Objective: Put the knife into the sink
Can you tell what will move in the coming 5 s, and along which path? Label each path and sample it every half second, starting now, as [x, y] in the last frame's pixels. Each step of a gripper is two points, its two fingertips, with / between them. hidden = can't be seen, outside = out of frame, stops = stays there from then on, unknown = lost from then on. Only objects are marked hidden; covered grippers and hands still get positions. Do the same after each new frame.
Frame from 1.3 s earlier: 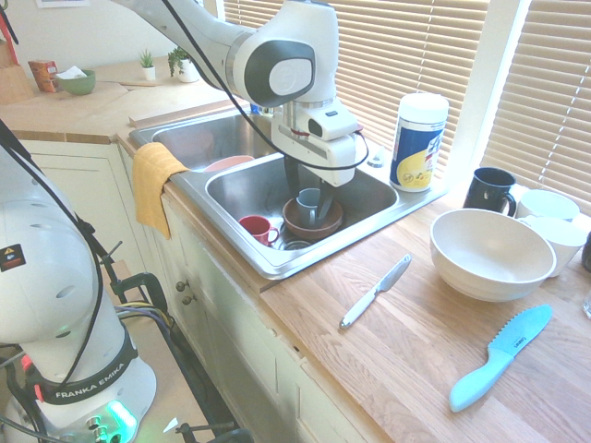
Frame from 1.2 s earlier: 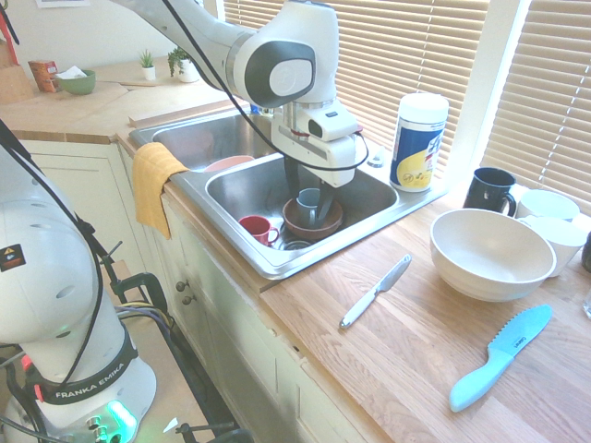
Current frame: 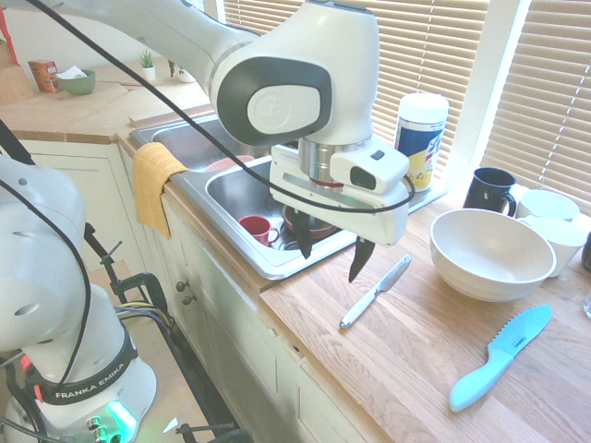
silver table knife: [377, 290] [377, 290] [377, 290] [377, 290] [374, 292] [369, 288] [372, 256] [357, 205] [334, 190] [324, 195] [324, 208]
gripper: [354, 282]/[313, 260] [369, 305]/[329, 283] [379, 316]/[339, 293] [380, 316]/[340, 293] [370, 310]/[347, 297] [363, 303]/[354, 298] [362, 276]/[359, 275] [347, 217]/[345, 215] [324, 195]/[322, 194] [308, 200]/[307, 199] [307, 218]/[306, 217]

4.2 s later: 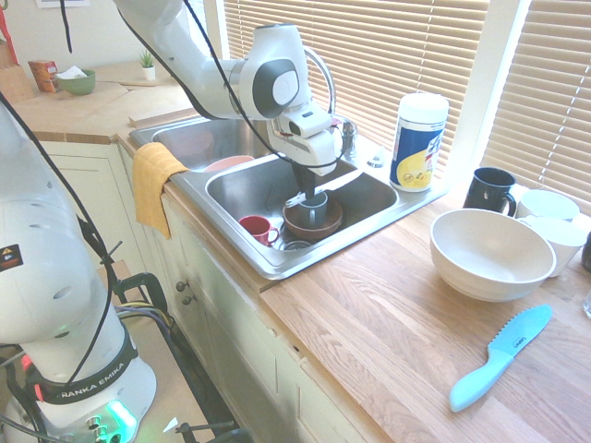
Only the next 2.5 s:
silver table knife: [324, 187] [324, 201] [323, 214] [324, 223] [327, 226] [329, 228]
gripper: [315, 198]/[314, 196] [306, 206]/[305, 205] [306, 224]/[305, 223] [314, 238]/[313, 237] [315, 242]/[314, 241] [315, 242]/[314, 241]

